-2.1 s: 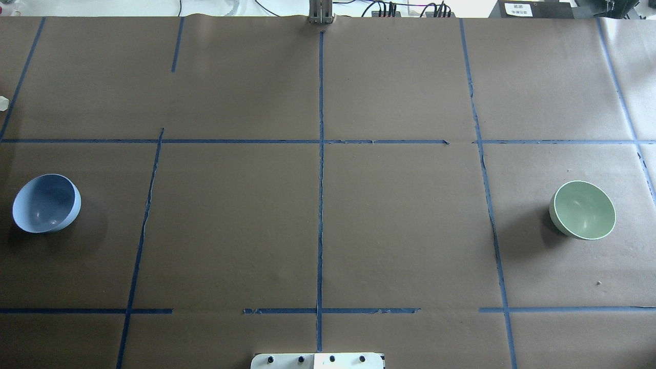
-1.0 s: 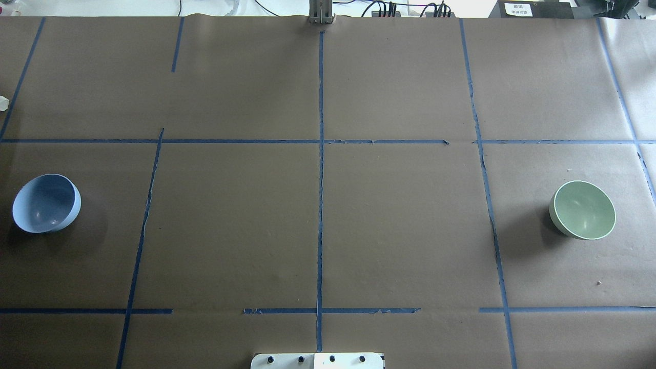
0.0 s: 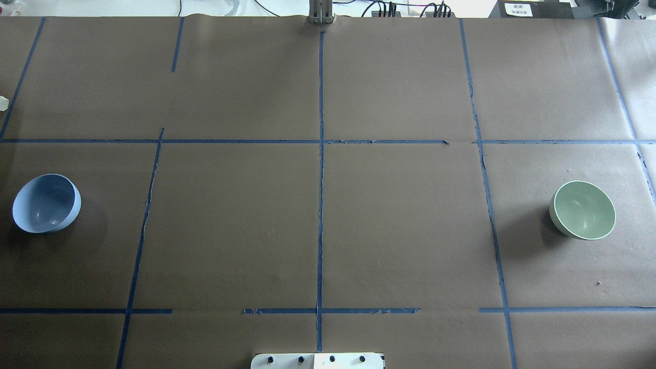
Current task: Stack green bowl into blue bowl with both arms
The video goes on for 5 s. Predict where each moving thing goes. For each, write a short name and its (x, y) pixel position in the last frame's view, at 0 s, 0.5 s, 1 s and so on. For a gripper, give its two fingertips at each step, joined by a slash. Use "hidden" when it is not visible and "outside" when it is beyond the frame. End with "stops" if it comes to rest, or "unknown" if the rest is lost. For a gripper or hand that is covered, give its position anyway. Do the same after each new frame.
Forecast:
blue bowl: (47, 203) (47, 203) (61, 190) (114, 166) (271, 170) (315, 189) (319, 192) stops
robot's left gripper: outside (9, 199)/(38, 201) (37, 197)/(45, 197) (150, 164)/(152, 164) (271, 185)/(273, 185) (289, 198)/(291, 198) (294, 202)/(295, 202) (287, 193)/(307, 188) (278, 168)/(314, 155) stops
robot's right gripper: outside outside outside outside outside outside outside outside (642, 167)/outside (604, 195)/(632, 191) (595, 207)/(610, 204)

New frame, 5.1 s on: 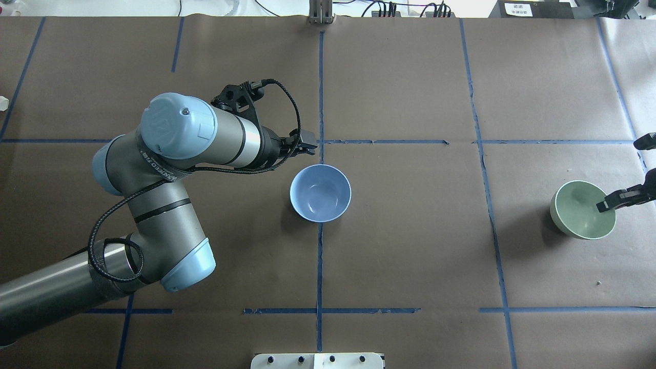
green bowl: (583, 210) (555, 194) (461, 159) (348, 171) (320, 179) (315, 182) (314, 185) (315, 190) stops
robot's left gripper: (276, 166)/(312, 151) (275, 161)/(311, 146) (272, 141)/(309, 124) (271, 131)/(308, 111) (271, 131)/(308, 111) (271, 131)/(308, 111) (270, 131)/(307, 111) (268, 132)/(305, 113) (251, 134)/(287, 114) (169, 134)/(206, 121) outside/(29, 123)
robot's right gripper: (595, 208)/(606, 206) (577, 194)/(578, 194) (478, 168)/(479, 168) (364, 181)/(366, 182) (343, 191)/(344, 192) (342, 191)/(343, 191) (340, 190)/(341, 190) (332, 187)/(348, 192) (393, 145)/(429, 162) (546, 108)/(581, 116) outside

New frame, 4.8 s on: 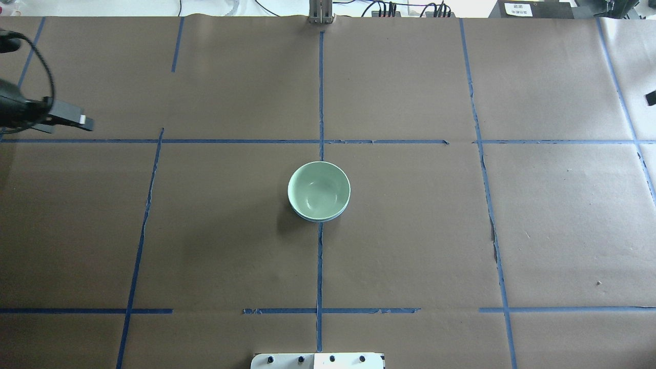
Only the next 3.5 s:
robot's left gripper: (61, 129)/(97, 127) outside outside outside outside outside outside outside
robot's right gripper: (641, 103)/outside outside outside outside outside stops

